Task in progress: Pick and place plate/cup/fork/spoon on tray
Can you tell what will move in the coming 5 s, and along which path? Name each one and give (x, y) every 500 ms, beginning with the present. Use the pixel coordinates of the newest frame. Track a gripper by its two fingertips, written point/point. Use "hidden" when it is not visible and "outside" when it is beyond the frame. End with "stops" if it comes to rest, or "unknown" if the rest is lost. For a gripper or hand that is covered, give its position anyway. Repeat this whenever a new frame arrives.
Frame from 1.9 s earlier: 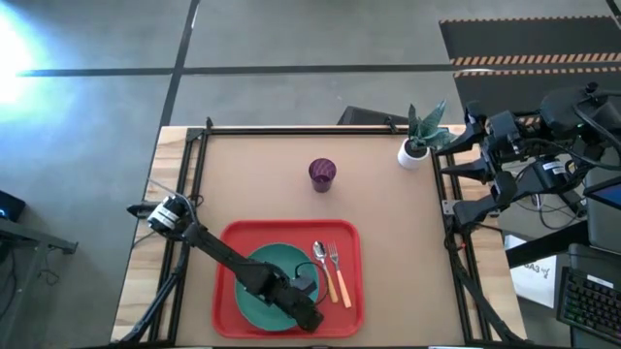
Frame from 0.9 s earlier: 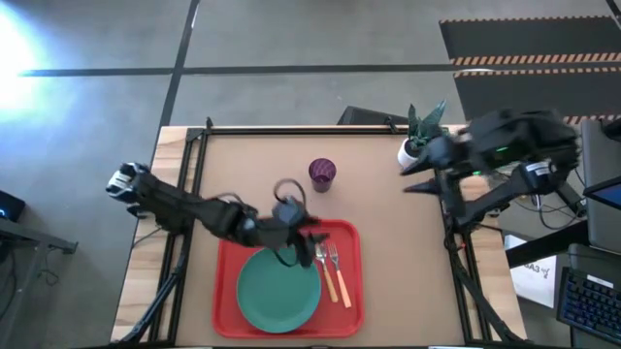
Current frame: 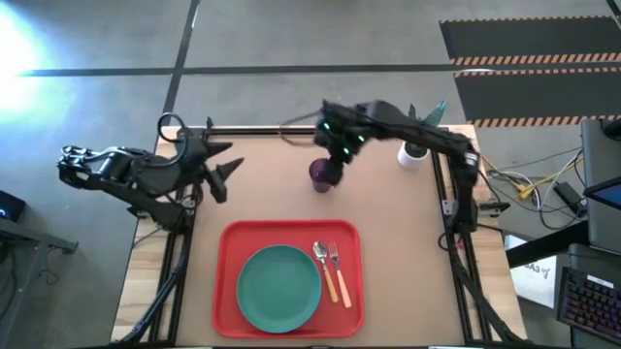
purple cup: (322, 174) (322, 174) (322, 174) (322, 174) (315, 173) (283, 199) (267, 220) (262, 230) (260, 235) (255, 227) (271, 195)
robot's left gripper: (229, 143)/(238, 156) (228, 147)/(237, 160) (228, 146)/(236, 160) (228, 146)/(236, 160) (228, 147)/(237, 160) (226, 147)/(234, 161) (203, 143)/(211, 155) (191, 161)/(198, 170) (195, 165)/(201, 173) (197, 167)/(203, 175) (226, 197)/(231, 206)
robot's right gripper: (322, 174)/(326, 167) (324, 165)/(329, 157) (326, 162)/(331, 154) (322, 171)/(327, 163) (321, 164)/(321, 164) (291, 172)/(291, 172) (276, 210)/(276, 210) (270, 206)/(270, 206) (265, 220)/(265, 220) (259, 210)/(259, 210) (284, 169)/(284, 169)

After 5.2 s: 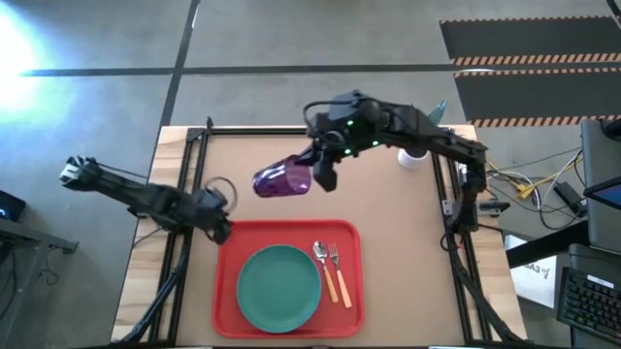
purple cup: (283, 177) (291, 177) (297, 178) (311, 177) (316, 181) (300, 203) (289, 219) stops
green plate: (278, 288) (279, 288) (296, 285) (307, 279) stops
red tray: (288, 278) (289, 278) (306, 277) (317, 273) stops
spoon with wooden handle: (326, 270) (327, 270) (345, 275) (357, 275) stops
fork with wooden handle: (340, 275) (340, 275) (358, 281) (370, 283) stops
robot's left gripper: (229, 214)/(233, 222) (243, 234)/(243, 235) (271, 227)/(271, 227) (288, 206)/(288, 206) (246, 171)/(246, 171) (215, 155)/(215, 155) (216, 158)/(216, 158) (224, 161)/(224, 161) stops
robot's right gripper: (297, 160)/(297, 160) (307, 158)/(307, 158) (310, 159)/(310, 159) (323, 159)/(323, 159) (332, 163)/(332, 163) (298, 194)/(298, 194) (291, 205)/(291, 205) (288, 209)/(288, 209) (288, 205)/(288, 205) stops

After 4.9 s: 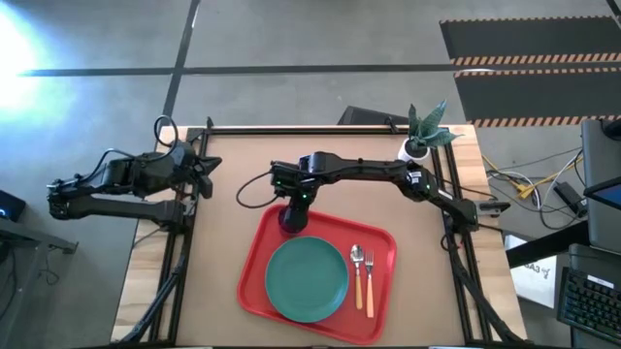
purple cup: (291, 221) (283, 218) (283, 217) (283, 217) (283, 217) (283, 217) (283, 217) (283, 217) (283, 217) (283, 216) (280, 211)
green plate: (307, 279) (307, 279) (307, 279) (307, 279) (307, 279) (307, 279) (307, 279) (307, 279) (307, 279) (308, 276) (312, 266)
red tray: (317, 273) (317, 273) (317, 273) (317, 273) (317, 273) (317, 273) (317, 273) (317, 273) (317, 273) (318, 270) (321, 258)
spoon with wooden handle: (357, 275) (357, 275) (357, 275) (357, 275) (357, 275) (357, 275) (357, 275) (357, 275) (357, 275) (358, 270) (361, 255)
fork with wooden handle: (370, 283) (370, 283) (370, 283) (370, 283) (370, 283) (370, 283) (370, 283) (370, 283) (370, 283) (371, 278) (373, 261)
robot's left gripper: (223, 161)/(223, 161) (224, 161)/(224, 161) (232, 183)/(232, 183) (252, 224)/(252, 224) (265, 244)/(265, 244) (264, 250)/(264, 250) (251, 238)/(251, 238) (241, 206)/(241, 206) (237, 197)/(237, 197) stops
robot's right gripper: (293, 207)/(293, 207) (285, 206)/(286, 202) (288, 177)/(289, 171) (353, 132)/(353, 125) (372, 126)/(372, 120) (375, 144)/(374, 139) (368, 193)/(368, 193) (383, 232)/(383, 232) (372, 250)/(372, 250) (376, 246)/(376, 246) (371, 221)/(371, 221)

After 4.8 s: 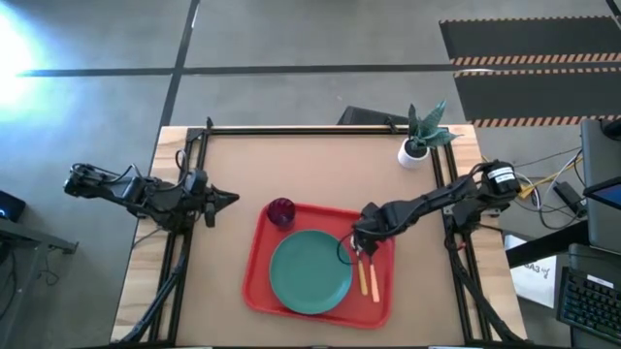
purple cup: (281, 213) (278, 207) stops
green plate: (310, 271) (315, 259) (316, 258) (316, 258) (316, 257) (311, 253) stops
red tray: (319, 264) (324, 249) (324, 248) (325, 248) (325, 247) (320, 244) stops
spoon with wooden handle: (360, 263) (362, 242) (362, 241) (362, 240) (362, 239) (357, 237) stops
fork with wooden handle: (373, 269) (375, 247) (374, 246) (374, 245) (374, 243) (369, 241) stops
robot's left gripper: (240, 197)/(240, 197) (240, 198)/(240, 198) (243, 202)/(243, 202) (258, 221)/(258, 221) (262, 225)/(262, 225) (261, 214)/(261, 214) (267, 209)/(267, 209) (236, 180)/(236, 180) (221, 186)/(221, 186) (198, 199)/(198, 199) (185, 201)/(185, 201)
robot's right gripper: (374, 232)/(374, 232) (369, 209)/(369, 209) (355, 199)/(355, 199) (340, 149)/(340, 149) (354, 130)/(354, 130) (353, 133)/(353, 133) (353, 133)/(353, 133) (356, 131)/(357, 131) (376, 191)/(376, 191) (402, 204)/(402, 204) (390, 215)/(390, 215)

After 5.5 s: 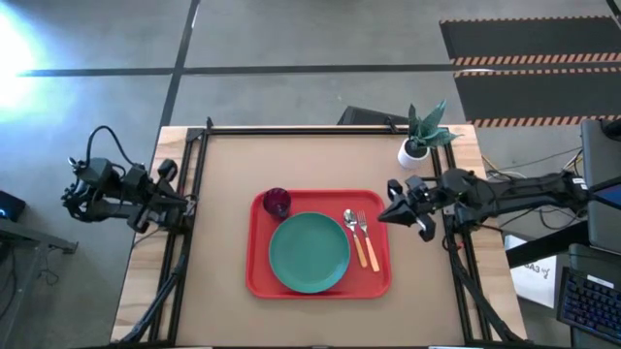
robot's left gripper: (190, 203)/(190, 203) (191, 202)/(191, 202) (203, 210)/(203, 210) (210, 214)/(210, 214) (217, 218)/(217, 218) (226, 221)/(226, 221) (233, 225)/(233, 225) (234, 223)/(234, 223) (241, 217)/(241, 217) stops
robot's right gripper: (381, 217)/(381, 217) (394, 223)/(394, 223) (401, 215)/(401, 215) (391, 226)/(391, 226) (391, 226)/(391, 226) (412, 221)/(412, 221) (409, 225)/(409, 225) (404, 227)/(404, 227) (393, 208)/(393, 208) stops

